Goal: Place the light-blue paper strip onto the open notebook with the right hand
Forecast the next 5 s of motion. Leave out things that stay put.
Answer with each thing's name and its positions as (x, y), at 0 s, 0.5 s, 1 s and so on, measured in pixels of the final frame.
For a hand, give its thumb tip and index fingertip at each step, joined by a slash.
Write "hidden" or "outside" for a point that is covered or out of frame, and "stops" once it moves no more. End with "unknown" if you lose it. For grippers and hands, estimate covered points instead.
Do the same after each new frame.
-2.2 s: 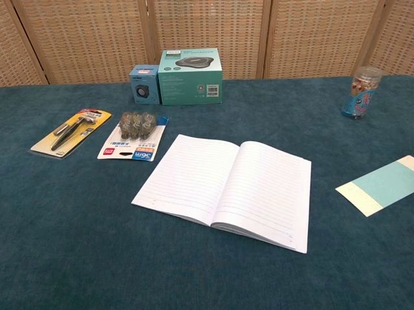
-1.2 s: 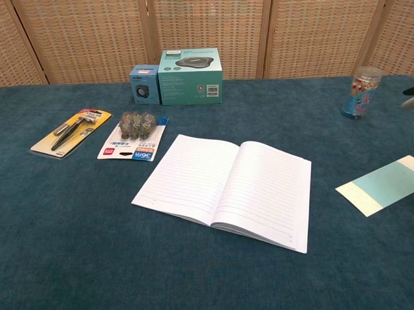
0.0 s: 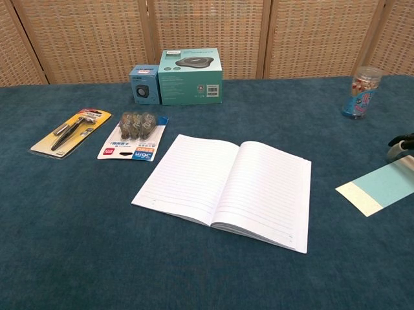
light-blue paper bookmark: (389, 183) (392, 184) (413, 195) (413, 195) (413, 195) (413, 195) (413, 195) (413, 195) (413, 194) (410, 173) (369, 127)
right robot hand: (413, 189)/(388, 159) (413, 191)/(395, 161) outside outside (413, 206)/(408, 164) (413, 214)/(402, 174) (413, 217)/(398, 177) (413, 215)/(399, 179) (413, 212)/(401, 179) (413, 191)/(397, 160) (395, 147)/(355, 113)

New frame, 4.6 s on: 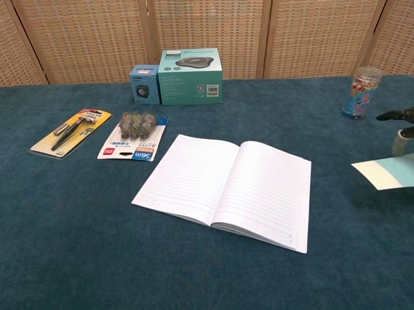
light-blue paper bookmark: (409, 169) (359, 116) (259, 122) (229, 140) (219, 158) (219, 163) (197, 174) (197, 174) (197, 174) (198, 173) (206, 173)
right robot hand: (413, 185)/(397, 155) (391, 137)/(344, 103) (288, 134)/(241, 110) (253, 148)/(209, 132) (244, 160)/(200, 150) (245, 159)/(201, 155) (243, 147)/(168, 134) (210, 136)/(165, 137) (210, 165)/(170, 170) (211, 190)/(176, 198) (223, 193)/(191, 204)

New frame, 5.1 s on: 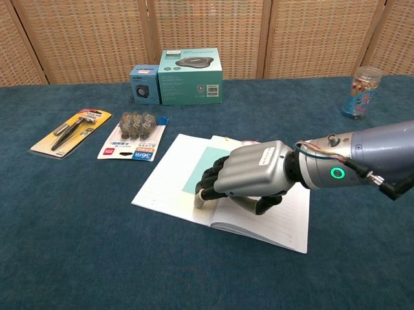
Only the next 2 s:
right robot hand: (228, 195)/(197, 207) (236, 200)/(204, 212) (235, 203)/(204, 216) (235, 205)/(203, 217) (232, 204)/(201, 216)

